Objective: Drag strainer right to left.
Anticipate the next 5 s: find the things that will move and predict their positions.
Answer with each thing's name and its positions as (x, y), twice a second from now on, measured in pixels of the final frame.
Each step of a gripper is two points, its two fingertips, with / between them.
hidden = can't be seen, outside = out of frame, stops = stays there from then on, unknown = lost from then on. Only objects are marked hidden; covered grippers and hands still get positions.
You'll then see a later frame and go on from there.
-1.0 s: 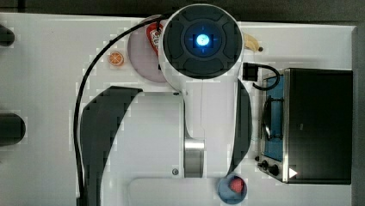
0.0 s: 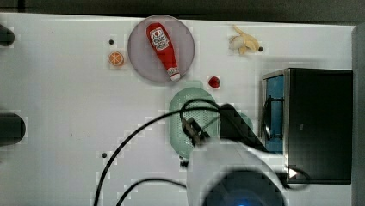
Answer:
green oval strainer: (193, 123) (193, 123) (193, 123) (192, 124) (189, 124) (174, 123) (157, 124) (136, 122) (125, 118) (107, 117) (92, 119)
gripper: (221, 165)/(196, 132) (199, 153)/(185, 127) (192, 137)/(186, 113) (188, 140)/(184, 116) (180, 142)/(177, 120) (166, 138)/(165, 115) (141, 141)/(141, 118) (123, 140)/(123, 118) (108, 134)/(109, 111) (91, 133)/(92, 111) (72, 139)/(73, 116)

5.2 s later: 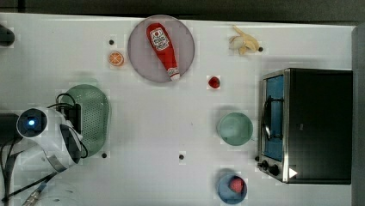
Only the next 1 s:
gripper: (69, 140)/(70, 116) (73, 138)/(71, 115) (94, 126)/(86, 101)

